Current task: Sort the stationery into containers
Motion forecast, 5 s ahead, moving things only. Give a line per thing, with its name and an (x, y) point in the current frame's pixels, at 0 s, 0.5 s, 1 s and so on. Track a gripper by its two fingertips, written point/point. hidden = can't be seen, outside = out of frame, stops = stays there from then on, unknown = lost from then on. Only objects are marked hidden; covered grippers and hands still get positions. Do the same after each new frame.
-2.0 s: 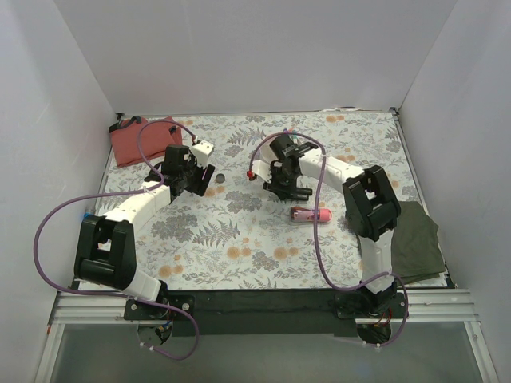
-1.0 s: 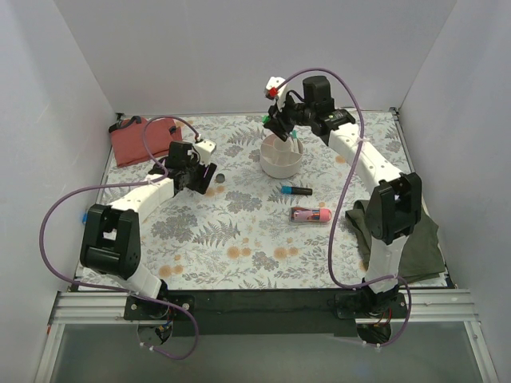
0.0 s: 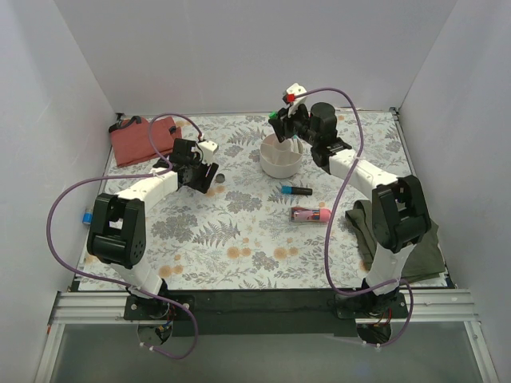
green-capped black highlighter: (278, 128) (287, 142) (296, 144) (294, 145) (293, 149) (293, 153) (293, 153) (293, 153) (293, 153) hidden hidden
robot's right gripper: (271, 118)/(276, 114) (281, 133)/(286, 130) (292, 137)/(297, 134) (290, 135)/(295, 132) (285, 142)/(296, 136) (291, 148)/(305, 134) (291, 182)/(292, 171) (292, 190)/(290, 181) (286, 195)/(284, 187) stops

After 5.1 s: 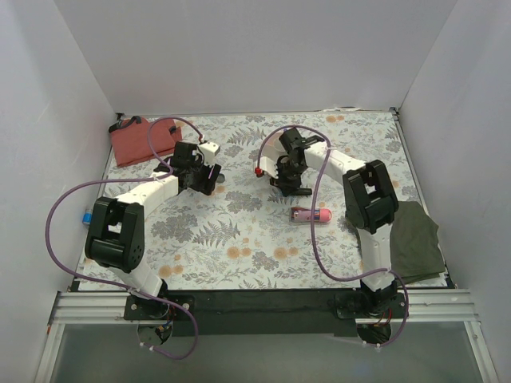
blue-capped black highlighter: (296, 191) (289, 145) (296, 139) (297, 134) (289, 141) (286, 145) (284, 149) (285, 153) stops
robot's left gripper: (201, 181)/(215, 188) (203, 177)/(217, 184) (203, 176)/(217, 183) (205, 182)/(218, 189) (203, 184)/(216, 191) (202, 187)/(216, 194) (203, 185)/(217, 192) (203, 184)/(217, 191) (204, 184)/(218, 191) (194, 170)/(210, 180) (155, 174)/(166, 194)
robot's right gripper: (284, 193)/(284, 189) (277, 139)/(279, 133) (291, 126)/(297, 122) (294, 123)/(300, 120) (285, 129)/(291, 127) (281, 134)/(286, 132) (279, 141)/(284, 138) (281, 143)/(287, 141) (280, 141)/(298, 132) (277, 145)/(300, 131) (274, 156)/(295, 138)

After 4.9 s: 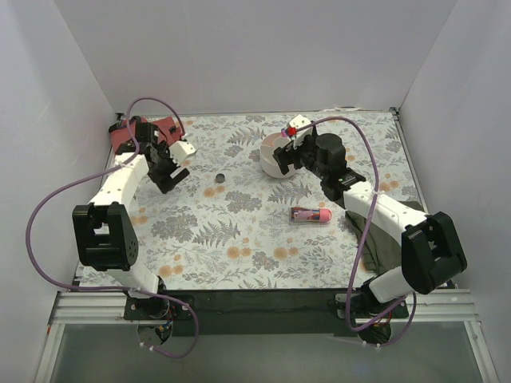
robot's left gripper: (160, 171)/(174, 189) (110, 186)/(106, 207) (104, 192)/(94, 211) (102, 217)/(94, 236) (96, 212)/(91, 232) (94, 208)/(90, 229) (87, 200)/(85, 223) (94, 204)/(92, 225) (97, 200)/(95, 221) (97, 205)/(95, 219) (98, 180)/(97, 196)
robot's right gripper: (274, 153)/(296, 136) (273, 164)/(292, 145) (271, 166)/(289, 146) (258, 161)/(274, 140) (246, 162)/(261, 141) (242, 163)/(257, 142) (242, 165)/(256, 143) (242, 166)/(256, 144) (241, 166)/(255, 145) stops

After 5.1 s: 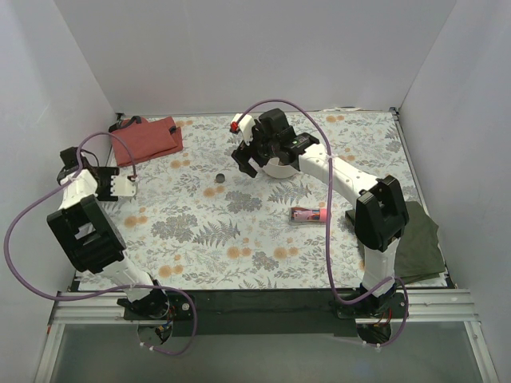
small blue and grey cylinder: hidden hidden (192, 181) (219, 194) (223, 195) (224, 195) (224, 195) (224, 195) (223, 193) (222, 183) (220, 170)
robot's left gripper: (99, 178)/(98, 193) (149, 149)/(155, 162) (191, 180)/(193, 176) (218, 200)/(218, 191) (223, 201)/(223, 191) (222, 198)/(222, 189) (222, 200)/(222, 190) (222, 200)/(222, 190) (221, 199)/(220, 187) (196, 180)/(197, 177) (202, 180)/(202, 180)
robot's right gripper: (240, 169)/(253, 147) (260, 159)/(275, 140) (263, 183)/(273, 159) (233, 181)/(238, 160) (227, 191)/(226, 172) (227, 200)/(226, 182) (224, 200)/(223, 183) (220, 200)/(219, 187) (218, 195)/(218, 187) (220, 182)/(220, 174) (218, 174)/(220, 167)

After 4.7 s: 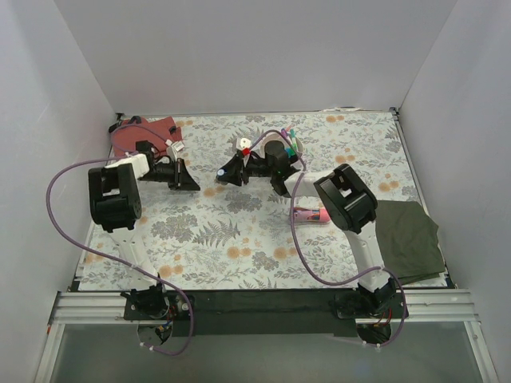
small blue and grey cylinder: (221, 175) (219, 165) (218, 163) (216, 166) (216, 168) (218, 169) (225, 175) (234, 183) (243, 192) stops
small dark grey round cap: (220, 178) (220, 178) (220, 178) (220, 178) (221, 178) (223, 179) (230, 185) (237, 193) (241, 200) (244, 203) (246, 203)
robot's left gripper: (200, 188)/(200, 188) (201, 174)/(202, 174) (206, 177)/(207, 177) (207, 174)/(208, 174) (207, 170)/(208, 170) (208, 170)/(209, 170) (214, 180)/(215, 180) (222, 185)/(223, 185) (225, 183)/(225, 183) (227, 178)/(228, 178) (227, 183)/(227, 183)
robot's right gripper: (218, 176)/(219, 169) (215, 166)/(218, 159) (215, 163)/(218, 156) (212, 166)/(216, 160) (212, 168)/(215, 162) (213, 168)/(217, 162) (222, 176)/(226, 170) (232, 191)/(237, 185) (242, 193)/(247, 187) (241, 195)/(246, 189) (236, 193)/(241, 187)

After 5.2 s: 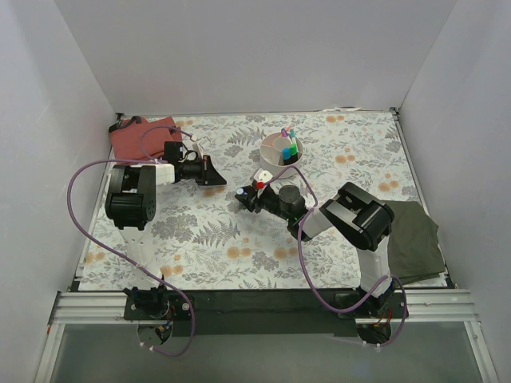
small blue and grey cylinder: (240, 194) (241, 195) (240, 193) (241, 192) (242, 191) (242, 190) (243, 190) (243, 187) (251, 196) (258, 200) (255, 202)
robot's right gripper: (236, 194)/(241, 187) (235, 193)/(240, 187) (235, 192)/(241, 186) (238, 191)/(244, 186) (238, 189)/(244, 184) (237, 189)/(243, 183) (239, 189)/(244, 183) (238, 184)/(244, 178) (247, 195)/(252, 189) (254, 199)/(259, 193) (249, 199)/(255, 194)

